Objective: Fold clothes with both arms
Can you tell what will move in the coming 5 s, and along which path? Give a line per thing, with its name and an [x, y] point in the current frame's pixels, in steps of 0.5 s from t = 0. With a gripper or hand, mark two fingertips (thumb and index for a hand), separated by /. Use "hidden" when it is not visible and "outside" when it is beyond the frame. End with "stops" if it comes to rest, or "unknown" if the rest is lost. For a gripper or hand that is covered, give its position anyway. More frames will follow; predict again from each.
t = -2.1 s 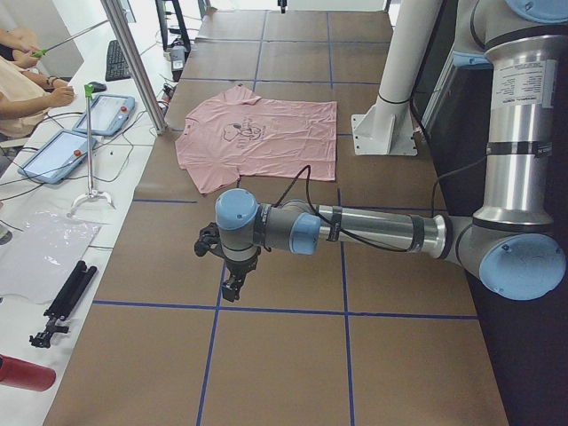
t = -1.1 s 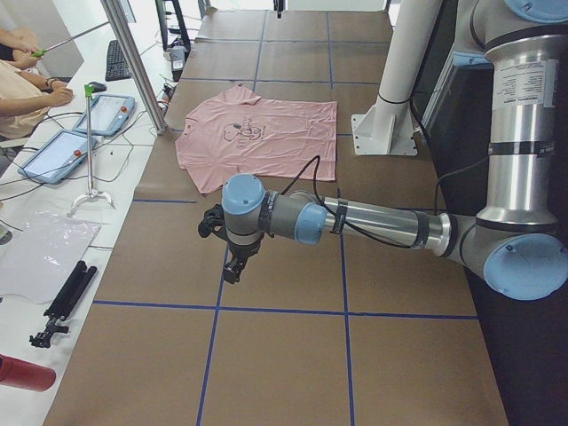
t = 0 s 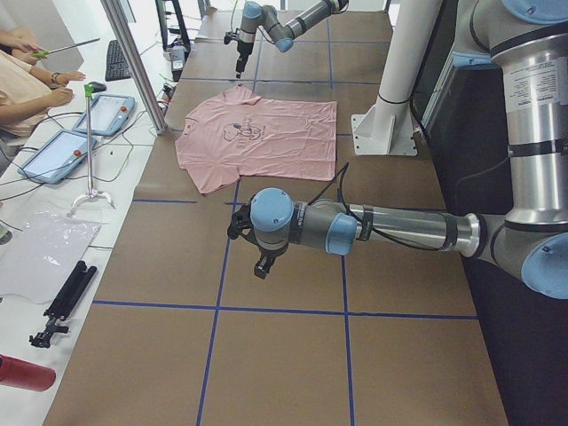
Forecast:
green-handled grabber stick: [66, 48] [61, 56] [61, 57] [62, 57] [62, 57] [61, 59] [60, 61] [61, 62] [62, 64] stops
robot's left gripper: [266, 270]/[281, 243] [269, 269]/[284, 242] [269, 268]/[284, 241] [270, 266]/[285, 239] [273, 263]/[288, 235] [276, 258]/[291, 231] [274, 255]/[289, 227] [248, 219]/[259, 193] [215, 191]/[222, 171] [199, 199]/[205, 183] [200, 199]/[205, 187]
robot's right gripper: [238, 80]/[242, 74] [236, 87]/[239, 81] [237, 91]/[240, 85] [238, 90]/[239, 88] [236, 89]/[236, 89] [232, 103]/[233, 103] [228, 111]/[228, 110] [227, 109]/[232, 104] [245, 94]/[251, 89] [252, 88]/[257, 84] [253, 88]/[258, 84]

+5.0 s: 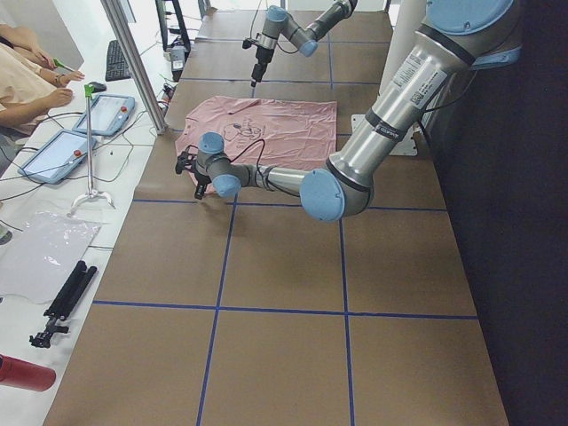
hand on the left: [69, 89]/[73, 94] [69, 89]/[73, 94] [69, 89]/[73, 94] [69, 89]/[73, 94] [69, 89]/[73, 94] [69, 89]/[73, 94] [69, 89]/[73, 94] [69, 89]/[73, 94] [66, 86]/[71, 91] [63, 83]/[68, 88] [59, 80]/[66, 85]
robot's left gripper: [200, 199]/[204, 187] [204, 194]/[204, 193] [207, 168]/[207, 168] [218, 153]/[218, 152] [210, 148]/[210, 147] [232, 141]/[234, 129] [245, 141]/[247, 127] [251, 138]/[252, 123] [258, 134]/[258, 118] stops
robot's right gripper: [253, 88]/[258, 84] [253, 89]/[258, 84] [253, 89]/[258, 85] [253, 90]/[259, 85] [254, 92]/[259, 87] [265, 93]/[271, 90] [304, 102]/[313, 99] [322, 107]/[332, 102] [326, 106]/[335, 101] [328, 107]/[337, 102] [335, 108]/[338, 106]

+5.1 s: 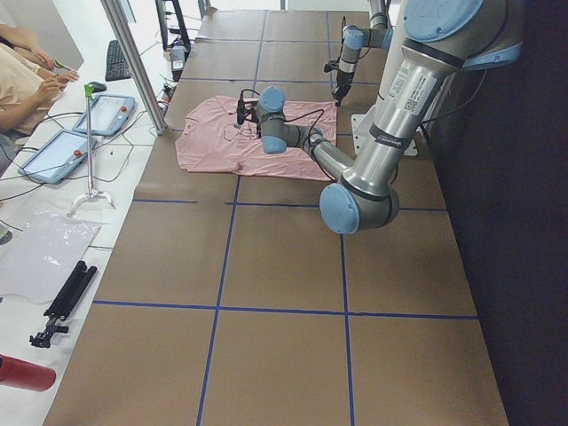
pink t-shirt: [257, 138] [257, 138] [258, 137] [259, 137] [260, 137] [261, 137] [261, 136] [262, 135] [264, 133] [272, 131] [267, 130]
green-handled grabber stick: [65, 67] [65, 67] [65, 67] [65, 66] [65, 66] [65, 65] [65, 65] [65, 65] [65, 66] [65, 66] [60, 52]
hand on the right: [70, 76]/[79, 75] [64, 82]/[72, 82] stops
robot's left gripper: [258, 135]/[259, 119] [270, 131]/[268, 115] [304, 151]/[300, 136] [323, 176]/[317, 163] [328, 184]/[323, 173] [333, 184]/[329, 175] [336, 185]/[333, 178] [336, 178]/[336, 177] [342, 153]/[342, 153] [352, 137]/[352, 137] [332, 141]/[332, 141]
robot's right gripper: [336, 107]/[338, 106] [335, 101]/[335, 101] [336, 97]/[336, 97] [340, 97]/[340, 97] [342, 98]/[342, 98] [342, 98]/[342, 98] [343, 98]/[343, 98] [343, 98]/[343, 98] [349, 90]/[349, 90] [349, 77]/[349, 77] [318, 79]/[318, 79]

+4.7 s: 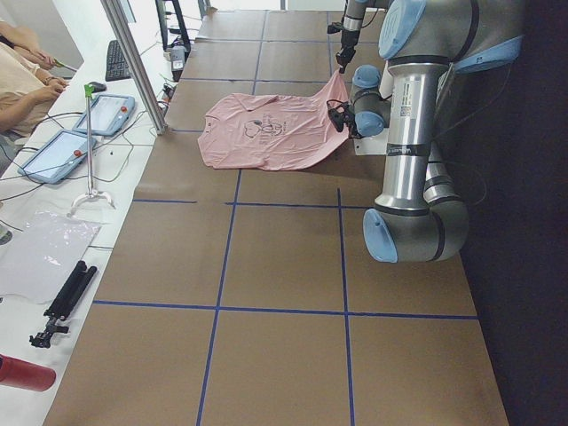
pink t-shirt: [274, 130] [263, 131] [253, 131] [249, 130] [244, 129] stops
green-handled grabber stick: [65, 66] [57, 44] [52, 30] [55, 33] [58, 36] [59, 39] [53, 44] [47, 48] [43, 51] stops
hand on the left: [55, 88]/[59, 93] [56, 88]/[60, 93] [56, 81]/[60, 85] [56, 60]/[61, 62] [56, 38]/[61, 39] [57, 21]/[62, 20] [63, 22]/[68, 24] [69, 24]/[74, 27] [70, 22]/[75, 26] [62, 16]/[68, 18] [60, 15]/[66, 17]
robot's left gripper: [350, 138]/[350, 138] [313, 140]/[313, 139] [267, 145]/[267, 144] [232, 154]/[232, 153] [221, 156]/[221, 156] [218, 155]/[218, 154] [219, 157]/[218, 156] [222, 153]/[221, 149] [237, 145]/[235, 140] [241, 143]/[239, 137] [241, 143]/[239, 137]
robot's right gripper: [341, 75]/[341, 75] [301, 87]/[301, 87] [263, 86]/[263, 86] [238, 87]/[238, 87] [229, 91]/[229, 91] [224, 88]/[224, 88] [225, 94]/[225, 94] [227, 94]/[234, 90] [261, 91]/[270, 86] [271, 96]/[280, 92] [273, 96]/[281, 92]

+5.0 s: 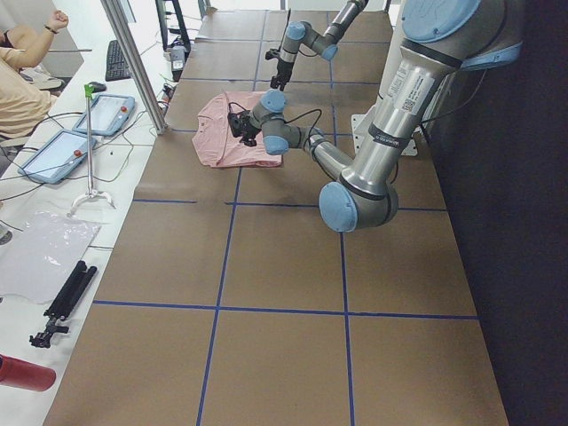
pink t-shirt: [240, 130] [246, 128] [251, 126] [269, 122] [291, 118] [297, 116] [297, 116] [297, 116] [297, 116] [296, 116] [286, 121]
hand on the left: [60, 13]/[67, 15] [60, 44]/[65, 48] [59, 75]/[63, 81] [55, 64]/[63, 70] [51, 39]/[62, 42] [55, 66]/[62, 71] [58, 83]/[63, 90] stops
hand on the right: outside outside [59, 81]/[65, 84] [60, 64]/[67, 68] [61, 41]/[69, 46] [59, 65]/[67, 69] [59, 81]/[65, 84] stops
robot's left gripper: [241, 142]/[239, 137] [242, 143]/[240, 138] [242, 143]/[240, 137] [242, 140]/[241, 135] [251, 132]/[249, 127] [281, 132]/[278, 125] [295, 153]/[290, 145] [296, 160]/[291, 152] [297, 162]/[292, 154] [291, 156]/[291, 156] [256, 158]/[256, 158]
robot's right gripper: [273, 96]/[281, 92] [276, 96]/[279, 94] [290, 90]/[290, 90] [337, 85]/[337, 85] [352, 88]/[353, 87] [329, 90]/[334, 86] [307, 93]/[314, 89] [303, 93]/[310, 89] stops

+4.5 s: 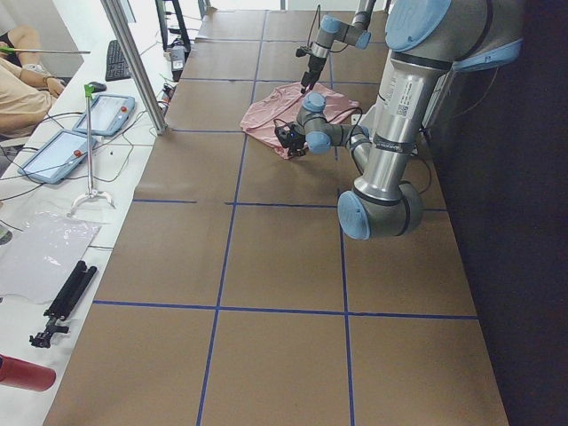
pink t-shirt: [296, 116] [285, 121] [275, 126] [265, 130] stops
hand on the left: [59, 83]/[63, 90] [59, 83]/[63, 90] [59, 83]/[63, 90] [56, 83]/[61, 89] [44, 80]/[50, 86] [31, 77]/[38, 82] [32, 68]/[41, 74] [36, 59]/[45, 65] [39, 53]/[48, 59] [41, 55]/[50, 60] [47, 65]/[54, 70]
hand on the right: [59, 81]/[65, 84] [59, 81]/[65, 84] [59, 81]/[65, 84] [57, 77]/[64, 80] [50, 51]/[58, 57] [42, 26]/[52, 34] [41, 24]/[51, 32] [40, 25]/[50, 33] [41, 27]/[51, 35] [45, 32]/[53, 39] [50, 49]/[58, 55]
robot's left gripper: [290, 156]/[290, 156] [251, 158]/[251, 158] [216, 150]/[216, 150] [209, 144]/[209, 144] [211, 140]/[210, 134] [214, 140]/[212, 132] [215, 139]/[212, 132] [215, 138]/[212, 130] [215, 137]/[213, 129] [216, 134]/[213, 126] [240, 129]/[237, 121]
robot's right gripper: [302, 95]/[310, 91] [302, 95]/[309, 92] [303, 97]/[310, 93] [306, 103]/[313, 99] [310, 115]/[318, 110] [313, 120]/[322, 115] [313, 121]/[321, 117] [313, 121]/[320, 117] [315, 119]/[317, 118] [316, 119]/[316, 118] [318, 115]/[318, 114]

